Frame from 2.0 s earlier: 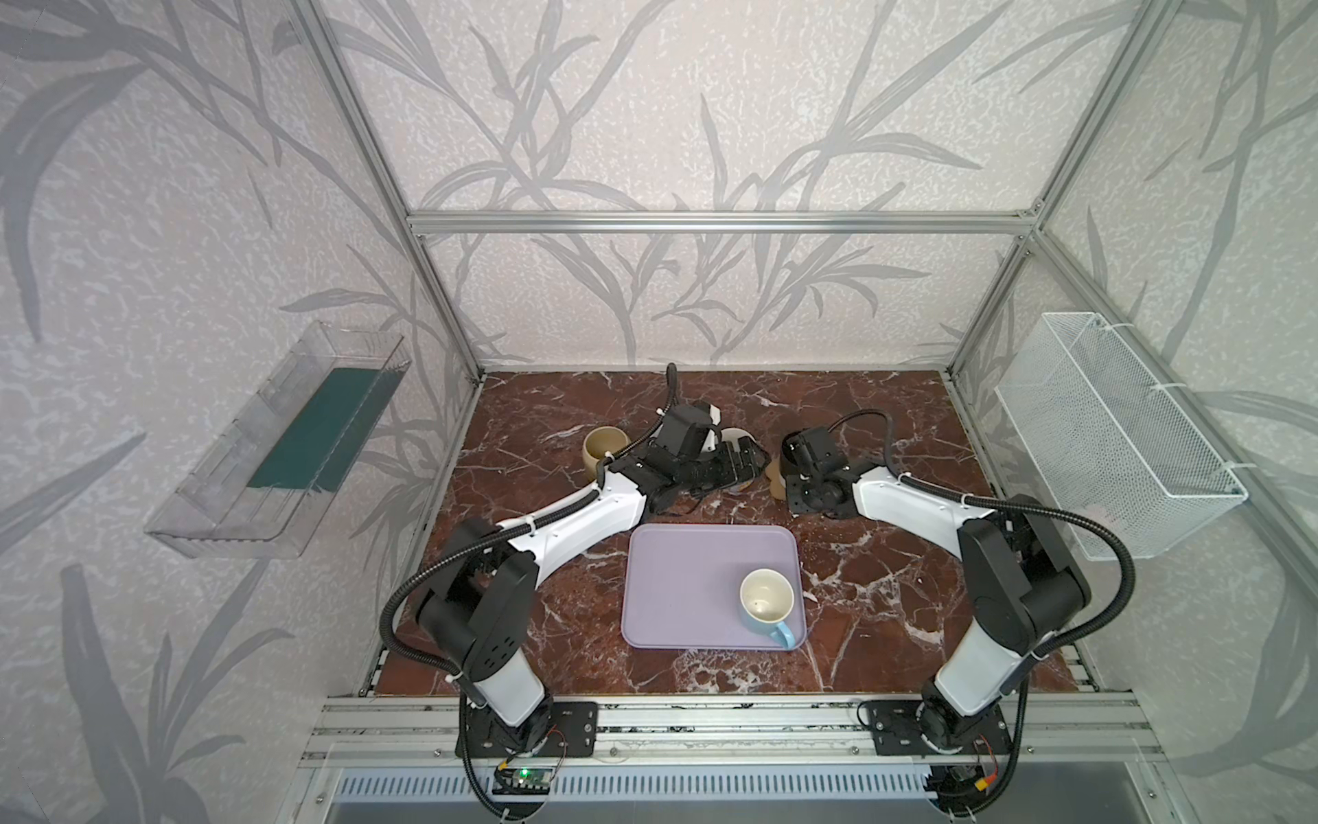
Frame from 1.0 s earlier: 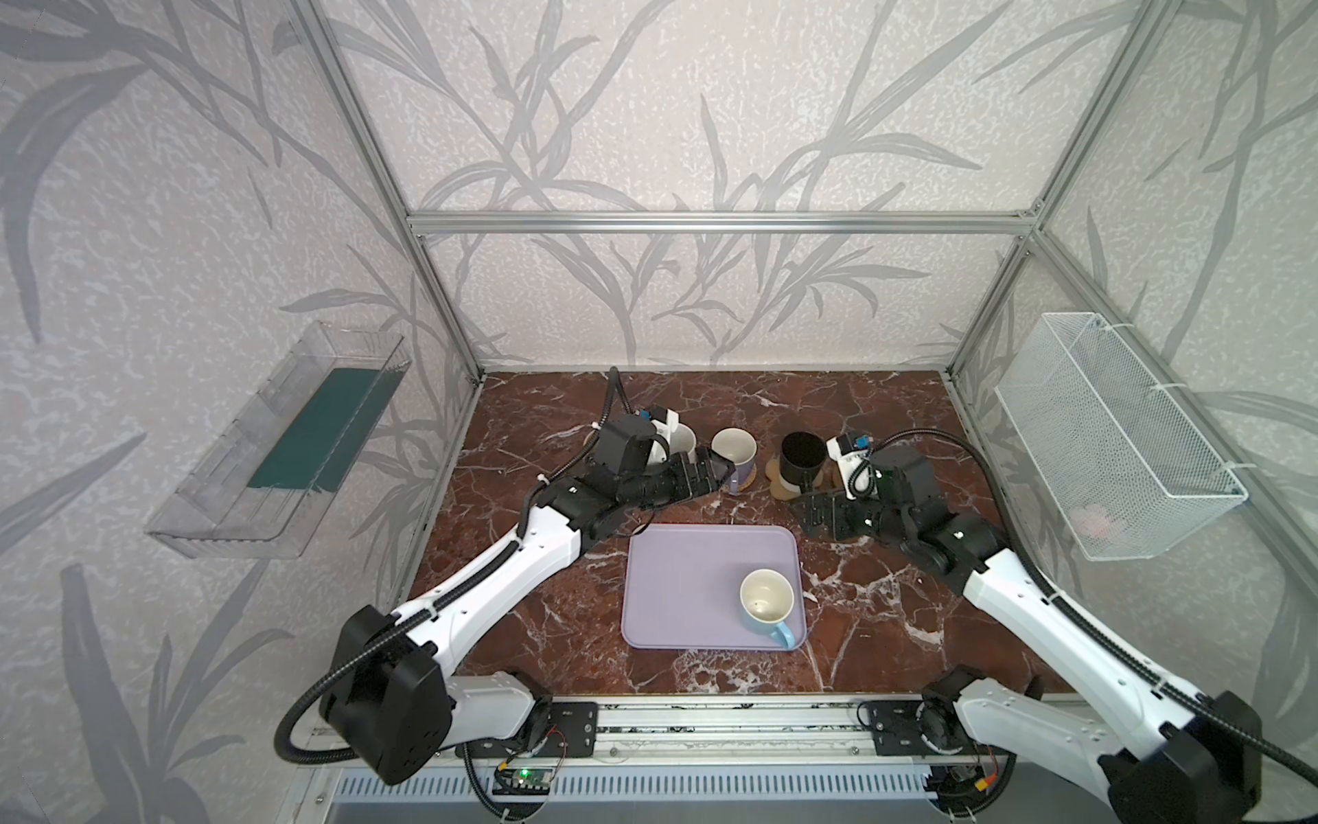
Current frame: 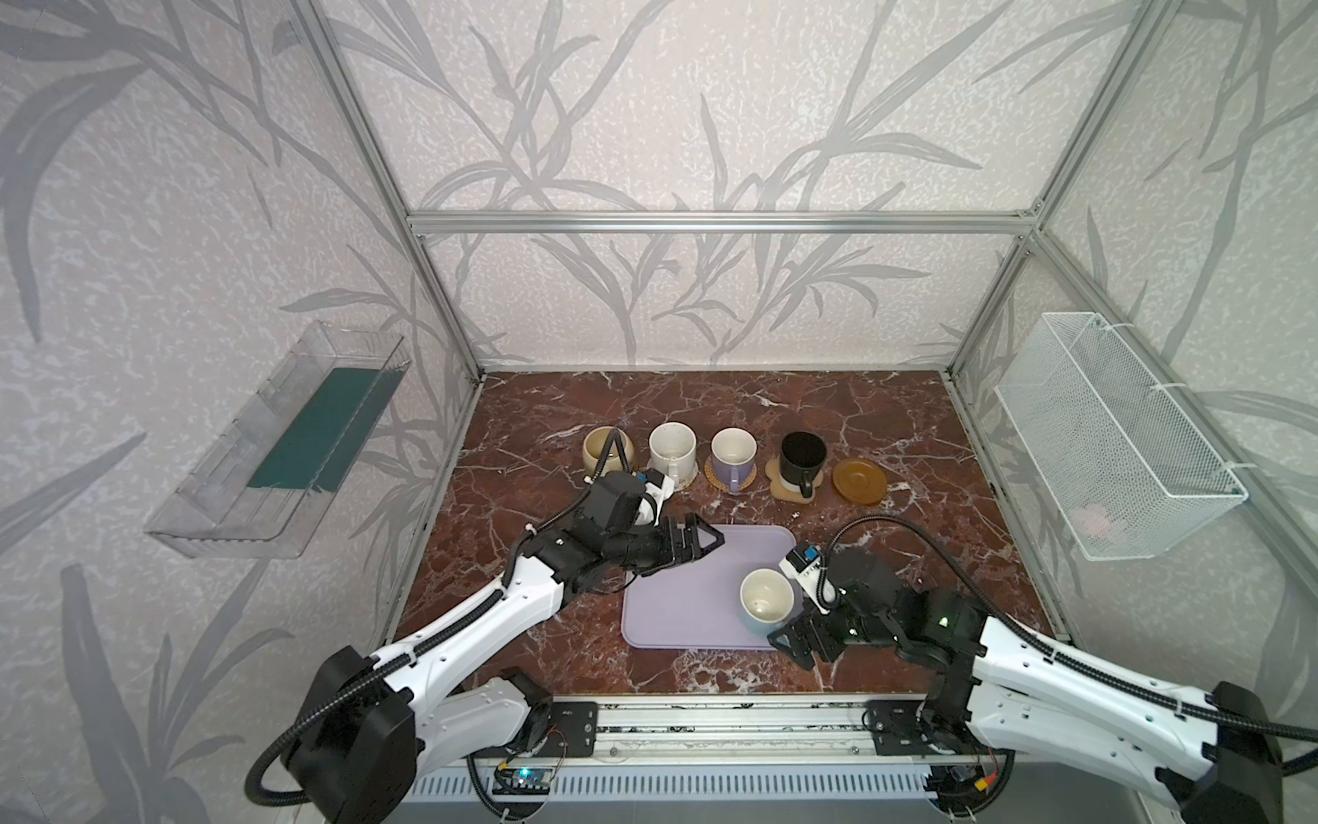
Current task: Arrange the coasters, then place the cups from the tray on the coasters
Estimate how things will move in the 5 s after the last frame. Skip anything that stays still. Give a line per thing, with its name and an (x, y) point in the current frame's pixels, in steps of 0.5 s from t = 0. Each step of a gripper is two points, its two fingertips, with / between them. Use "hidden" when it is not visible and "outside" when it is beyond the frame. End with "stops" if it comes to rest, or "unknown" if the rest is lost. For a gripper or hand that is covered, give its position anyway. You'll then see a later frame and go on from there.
light blue mug: (768, 604) (768, 604) (767, 600) (766, 595) (768, 591) (769, 572) (778, 535) (810, 493) (843, 463) (863, 462) (867, 463)
robot's left gripper: (685, 554)/(723, 540) (685, 567)/(721, 551) (683, 568)/(719, 551) (682, 565)/(718, 547) (680, 562)/(716, 543) (680, 554)/(716, 533) (691, 522)/(727, 502) (718, 476)/(756, 457) (764, 456)/(807, 441) (797, 448)/(845, 438) (805, 444)/(854, 435)
robot's right gripper: (770, 641)/(803, 610) (771, 647)/(798, 620) (776, 634)/(793, 621) (776, 629)/(782, 624) (780, 627)/(787, 622) (776, 608)/(784, 603) (782, 565)/(789, 561) (820, 518)/(829, 516) (846, 491)/(854, 490) (867, 486)/(875, 486) (870, 483)/(878, 483)

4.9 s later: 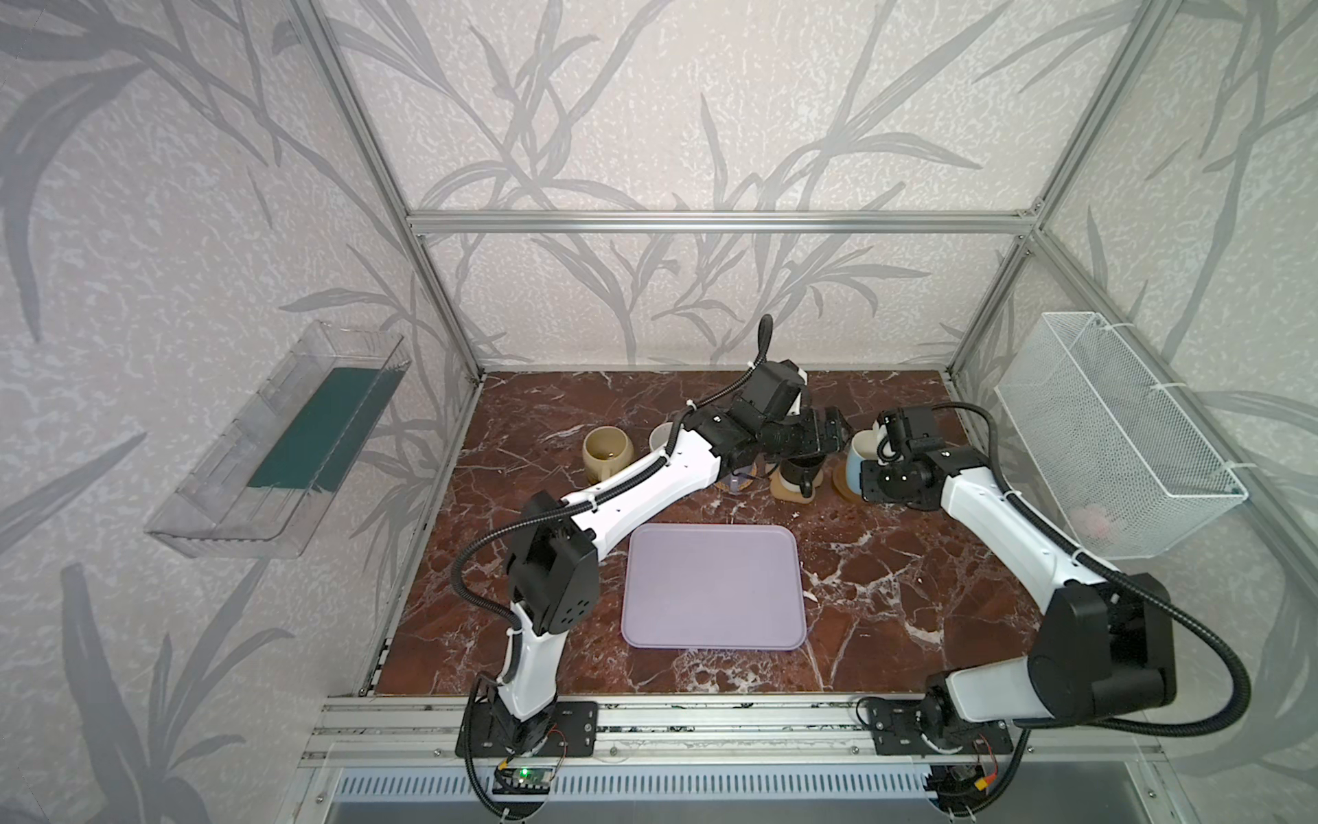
robot's left gripper: (805, 443)/(853, 434) (805, 446)/(853, 437) (806, 445)/(854, 436) (806, 445)/(854, 436) (806, 446)/(854, 436) (807, 445)/(854, 436) (804, 449)/(852, 440) (803, 451)/(851, 441) (773, 445)/(823, 439) (632, 468)/(683, 463) (533, 483)/(588, 473)
robot's right gripper: (869, 485)/(877, 486) (868, 477)/(876, 477) (864, 476)/(872, 476) (864, 481)/(872, 481) (863, 484)/(871, 484) (866, 489)/(873, 490) (865, 490)/(873, 491) (857, 495)/(876, 496) (848, 477)/(900, 481) (860, 495)/(912, 500) (866, 505)/(920, 506)

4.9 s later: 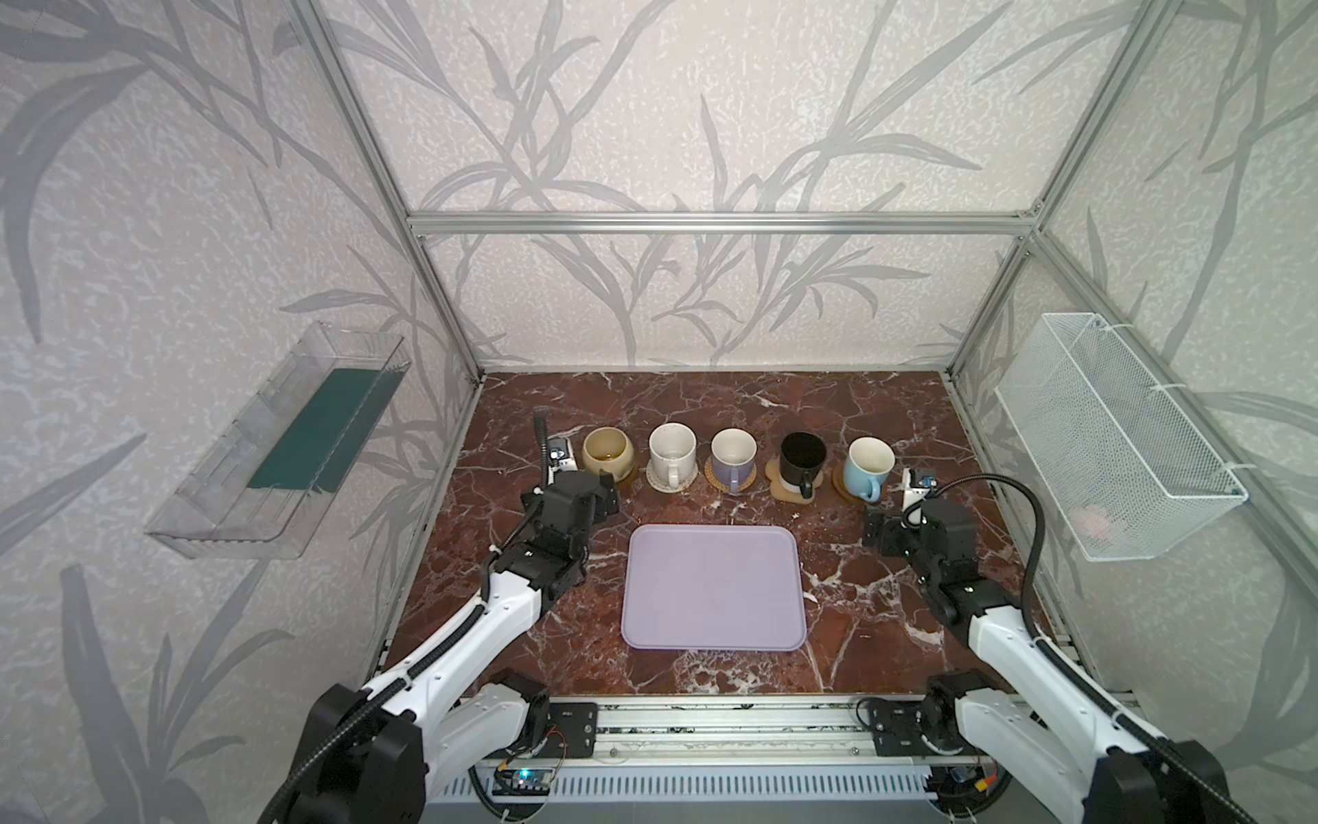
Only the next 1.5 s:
robot's left gripper: (546, 483)/(601, 473) (504, 504)/(557, 492) (509, 495)/(559, 484) (513, 486)/(564, 476)
robot's right gripper: (866, 507)/(919, 509) (863, 499)/(917, 497) (852, 484)/(904, 480) (844, 484)/(893, 479)

